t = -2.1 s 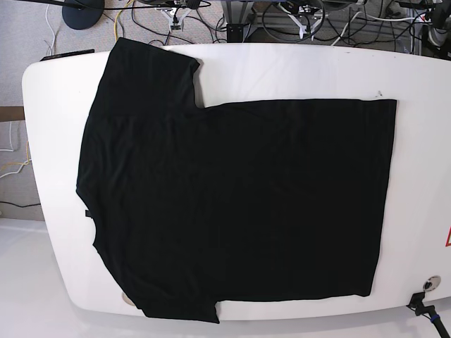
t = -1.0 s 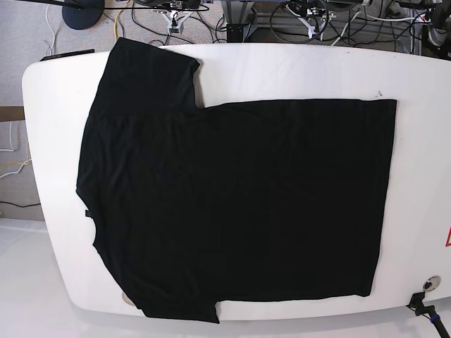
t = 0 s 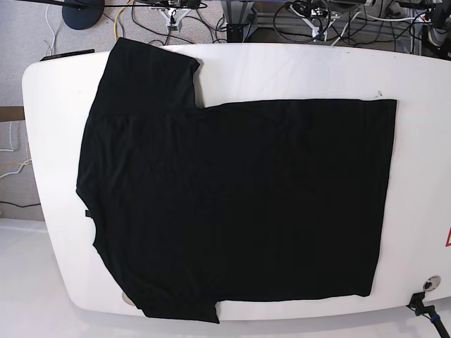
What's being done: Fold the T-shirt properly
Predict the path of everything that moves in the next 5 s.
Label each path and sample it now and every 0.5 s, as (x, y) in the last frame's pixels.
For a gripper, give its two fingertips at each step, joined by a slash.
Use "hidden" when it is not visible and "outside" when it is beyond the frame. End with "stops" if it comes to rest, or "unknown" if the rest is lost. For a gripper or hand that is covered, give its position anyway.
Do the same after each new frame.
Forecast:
robot's left gripper: (312, 15)/(312, 15) (310, 18)/(310, 18) (300, 14)/(300, 14) (303, 14)/(303, 14) (304, 9)/(303, 9) (310, 0)/outside outside outside outside (359, 67)/(345, 64) (401, 119)/(376, 118)
robot's right gripper: (186, 6)/(186, 6) (185, 7)/(185, 7) outside outside (178, 1)/(178, 1) outside outside outside outside (139, 50)/(116, 51) (120, 88)/(96, 82)

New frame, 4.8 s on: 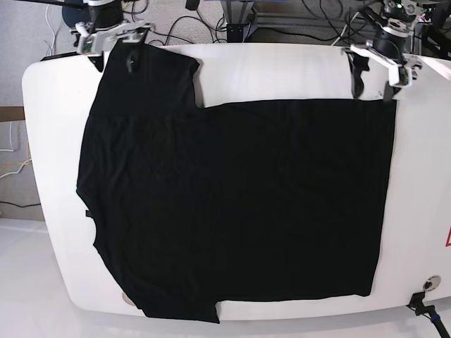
black T-shirt: (223, 192) (223, 192) (223, 192) (223, 192) (223, 192) (224, 193) (225, 193) (225, 193) (225, 193) (228, 188) (232, 166)
robot's left gripper: (386, 104)/(360, 101) (414, 121)/(392, 124) (411, 120)/(389, 122) (412, 121)/(389, 123) (411, 121)/(389, 123) (411, 121)/(389, 123) (410, 114)/(389, 117) (401, 113)/(383, 117) (388, 122)/(386, 122) (391, 112)/(391, 112) (387, 69)/(387, 69)
robot's right gripper: (132, 77)/(103, 75) (106, 94)/(87, 86) (101, 77)/(88, 66) (123, 73)/(110, 63) (131, 66)/(121, 59) (136, 68)/(128, 62) (147, 64)/(146, 63) (147, 63)/(147, 63) (147, 63)/(146, 62) (148, 62)/(147, 62) (147, 31)/(146, 30)

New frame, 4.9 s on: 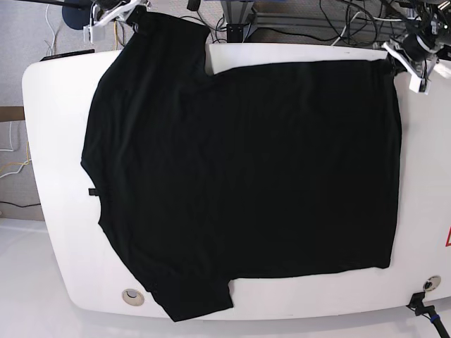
black T-shirt: (232, 165) (232, 169) (233, 176) (237, 190) (238, 197) (239, 200) stops
robot's left gripper: (387, 76)/(387, 76) (382, 104)/(382, 104) (372, 157)/(371, 157) (376, 175)/(376, 175) (400, 184)/(399, 184) (401, 184)/(400, 185) (423, 192)/(405, 197) (448, 185)/(426, 185) (426, 164)/(403, 161) (428, 165)/(406, 161) (418, 151)/(398, 151)
robot's right gripper: (149, 34)/(149, 34) (130, 72)/(130, 72) (125, 135)/(124, 135) (132, 190)/(131, 190) (142, 215)/(141, 214) (142, 220)/(142, 220) (150, 234)/(128, 229) (110, 190)/(79, 195) (91, 153)/(63, 153) (95, 152)/(92, 152) (100, 150)/(98, 150)

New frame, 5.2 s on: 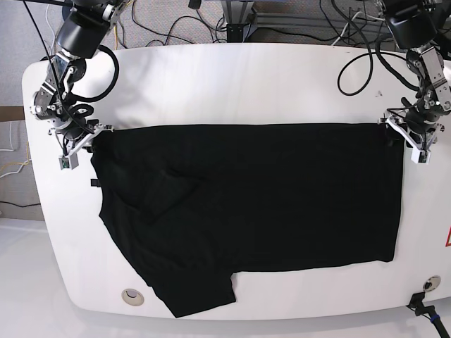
black T-shirt: (240, 201) (243, 200) (250, 149) (251, 134) (252, 133) (252, 133) (252, 133) (252, 133) (252, 133) (255, 133) (260, 135)
robot's left gripper: (408, 150)/(387, 149) (394, 145)/(394, 145) (408, 93)/(408, 93) (411, 83)/(411, 83) (442, 114)/(417, 108) (449, 174)/(424, 175) (441, 191)/(421, 196) (414, 196)/(395, 202) (401, 200)/(399, 201) (405, 205)/(405, 205) (405, 199)/(405, 200)
robot's right gripper: (101, 151)/(98, 150) (104, 143)/(102, 143) (103, 86)/(100, 87) (101, 75)/(98, 75) (105, 92)/(89, 96) (110, 168)/(95, 171) (135, 186)/(122, 188) (128, 196)/(114, 199) (133, 232)/(120, 233) (150, 223)/(137, 221) (176, 225)/(164, 223)

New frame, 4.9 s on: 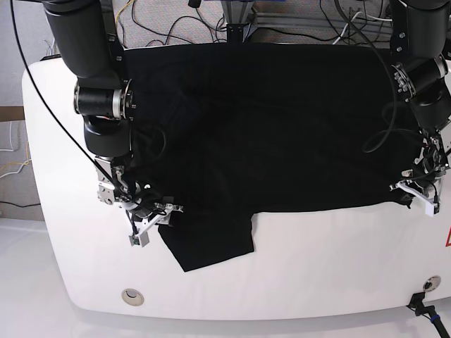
black T-shirt: (259, 134) (262, 136) (264, 128) (265, 112) (266, 102) (265, 99) (264, 96) (264, 94) (265, 93) (267, 90) (270, 86)
robot's left gripper: (406, 202)/(405, 203) (412, 204)/(412, 204) (415, 189)/(414, 189) (409, 163)/(408, 163) (428, 151)/(428, 151) (434, 129)/(421, 126) outside (442, 167)/(423, 165) (440, 162)/(422, 160) (440, 162)/(422, 160) (441, 159)/(423, 156)
robot's right gripper: (175, 225)/(163, 223) (170, 232)/(169, 232) (158, 207)/(156, 207) (154, 162)/(152, 163) (149, 142)/(148, 142) (155, 119)/(140, 126) (146, 167)/(129, 173) (156, 182)/(141, 184) (179, 174)/(165, 175) (200, 154)/(199, 154) (210, 107)/(209, 107)

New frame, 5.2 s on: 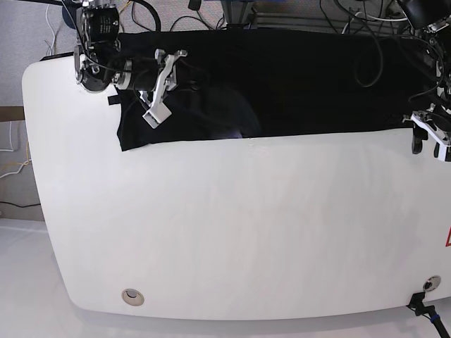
black T-shirt: (271, 84) (271, 84) (271, 84) (271, 84) (265, 104) (259, 119) (259, 120) (259, 120) (259, 120) (265, 105) (267, 106)
robot's left gripper: (436, 160)/(418, 157) (435, 156)/(417, 154) (427, 154)/(419, 152) (400, 105)/(399, 105) (380, 120)/(380, 120) (379, 133)/(376, 131) (429, 173)/(409, 170) (424, 161)/(406, 161) (404, 159)/(403, 159) (435, 147)/(434, 147) (430, 148)/(429, 148)
robot's right gripper: (209, 82)/(208, 83) (205, 42)/(188, 55) (196, 100)/(183, 109) (198, 92)/(198, 92) (180, 105)/(179, 106) (170, 123)/(170, 123) (170, 124)/(169, 124) (170, 124)/(169, 124) (169, 124)/(169, 124) (177, 126)/(176, 126) (180, 126)/(179, 126)

